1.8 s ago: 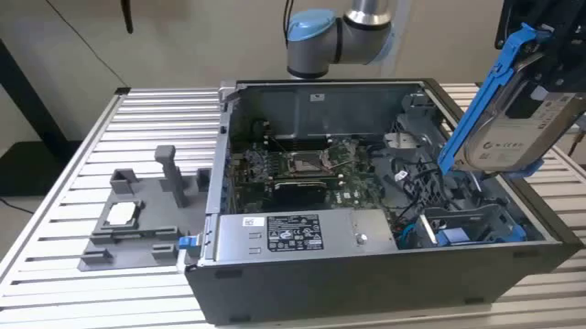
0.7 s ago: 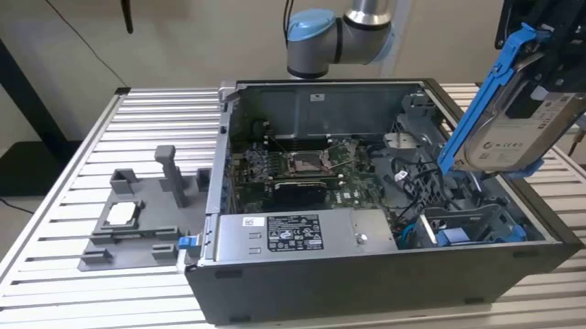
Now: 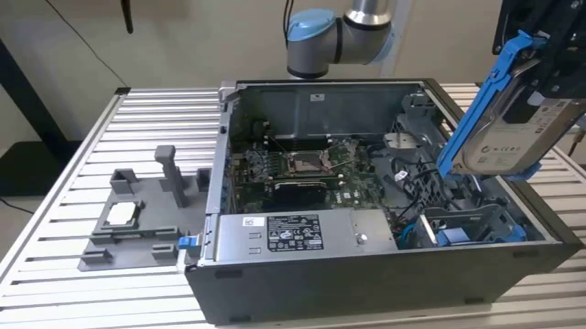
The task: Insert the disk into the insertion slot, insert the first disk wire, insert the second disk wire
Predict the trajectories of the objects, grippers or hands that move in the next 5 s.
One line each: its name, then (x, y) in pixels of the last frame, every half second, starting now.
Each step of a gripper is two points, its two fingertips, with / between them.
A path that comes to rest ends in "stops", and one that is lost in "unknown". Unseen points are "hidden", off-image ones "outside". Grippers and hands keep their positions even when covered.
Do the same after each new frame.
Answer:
hard disk in blue caddy: (523, 114) (521, 122) (519, 129) (517, 134) (515, 139) (512, 145) (510, 150) (507, 155) (504, 159) (502, 163) (500, 166)
gripper: (499, 108)/(513, 121) (499, 115)/(512, 129) (498, 123)/(512, 138) (498, 126)/(511, 140) (500, 131)/(513, 145) (497, 138)/(510, 152) (493, 143)/(506, 158) (490, 148)/(503, 163) (487, 153)/(500, 168) (485, 156)/(498, 171) (484, 158)/(496, 173)

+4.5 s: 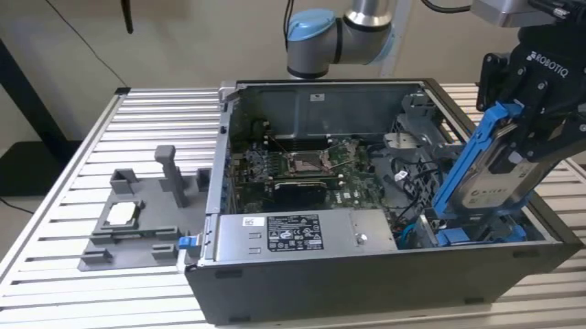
hard disk in blue caddy: (502, 163) (500, 166) (498, 169) (496, 172) (494, 175) (491, 178) (489, 180) (491, 177) stops
gripper: (485, 156)/(498, 171) (484, 158)/(496, 173) (483, 161)/(495, 176) (480, 165)/(491, 180) (477, 169)/(488, 184) (475, 171)/(487, 186) (473, 176)/(484, 191) (474, 172)/(485, 186) (478, 167)/(489, 182) stops

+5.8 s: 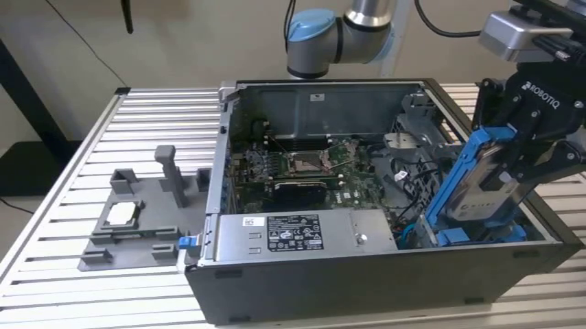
hard disk in blue caddy: (494, 179) (488, 185) (483, 192) (479, 199) (455, 241) (453, 246) stops
gripper: (476, 174)/(488, 189) (473, 179)/(483, 194) (469, 184)/(480, 199) (467, 187)/(477, 201) (467, 182)/(480, 202) (469, 179)/(483, 199) (473, 174)/(487, 193) (478, 170)/(492, 190) (486, 168)/(500, 187) stops

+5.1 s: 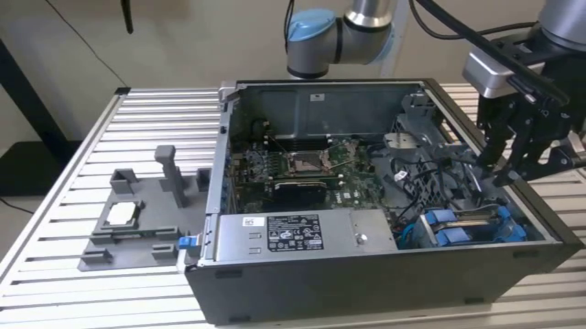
gripper: (485, 164)/(500, 183) (484, 163)/(499, 182) (484, 162)/(498, 181) (488, 169)/(493, 175) (488, 169)/(493, 175) (492, 175)/(497, 181) (492, 178)/(497, 184) (493, 182)/(498, 187) (492, 184)/(497, 189) stops

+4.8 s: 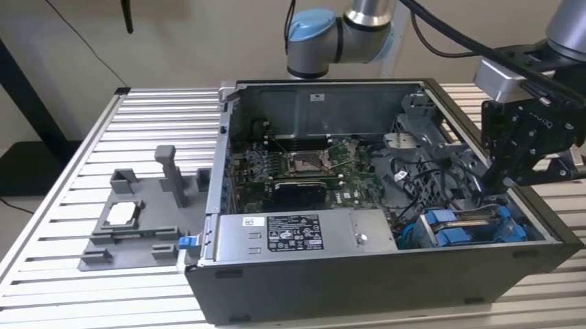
gripper: (489, 186)/(493, 191) (487, 188)/(491, 194) (486, 191)/(491, 197) (486, 194)/(491, 200) (485, 198)/(489, 203) (485, 200)/(489, 205) (484, 202)/(489, 208) stops

